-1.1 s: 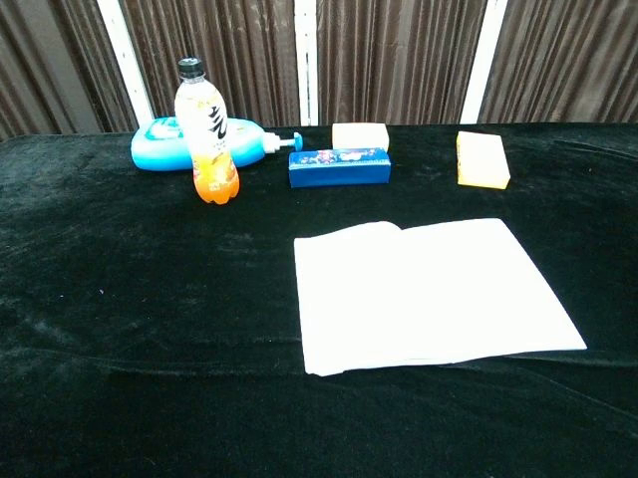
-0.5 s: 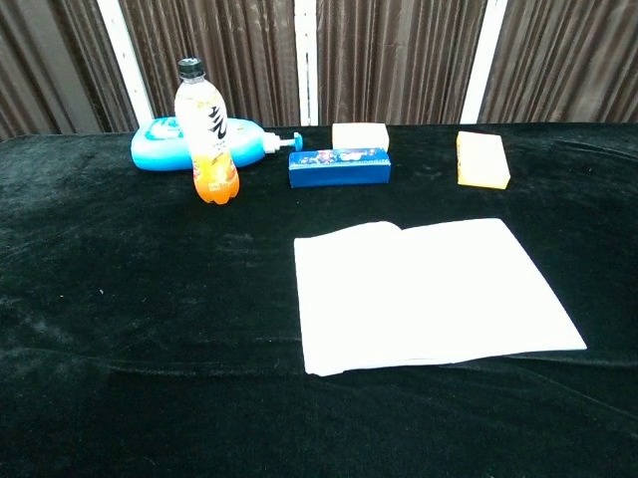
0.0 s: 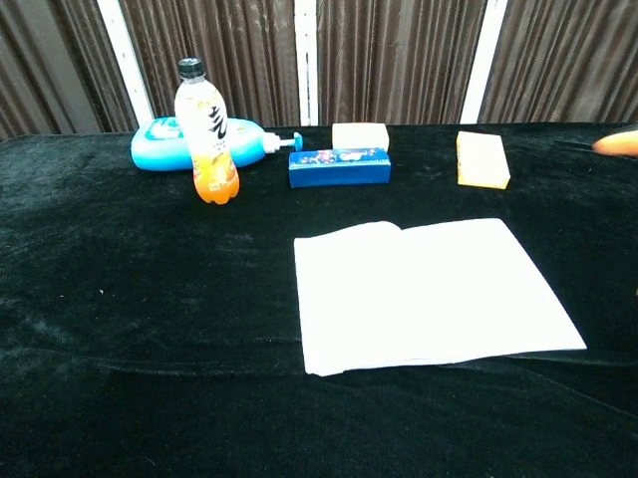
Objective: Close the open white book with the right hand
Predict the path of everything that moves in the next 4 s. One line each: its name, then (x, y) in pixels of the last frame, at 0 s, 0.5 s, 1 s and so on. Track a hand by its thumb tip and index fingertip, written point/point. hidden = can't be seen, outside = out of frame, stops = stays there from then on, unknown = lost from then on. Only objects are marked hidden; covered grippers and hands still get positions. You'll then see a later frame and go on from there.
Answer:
white book: (424, 295) (424, 295) (424, 295) (424, 295) (425, 292) (430, 280) (448, 240) (465, 205) (498, 226)
right robot hand: (636, 293)/(593, 147) (483, 392)/(430, 239) (424, 378)/(398, 251) (400, 374)/(387, 259) (386, 369)/(378, 260) (382, 339)/(379, 243) (404, 262)/(413, 190) (459, 223)/(492, 170) (533, 197)/(565, 131)

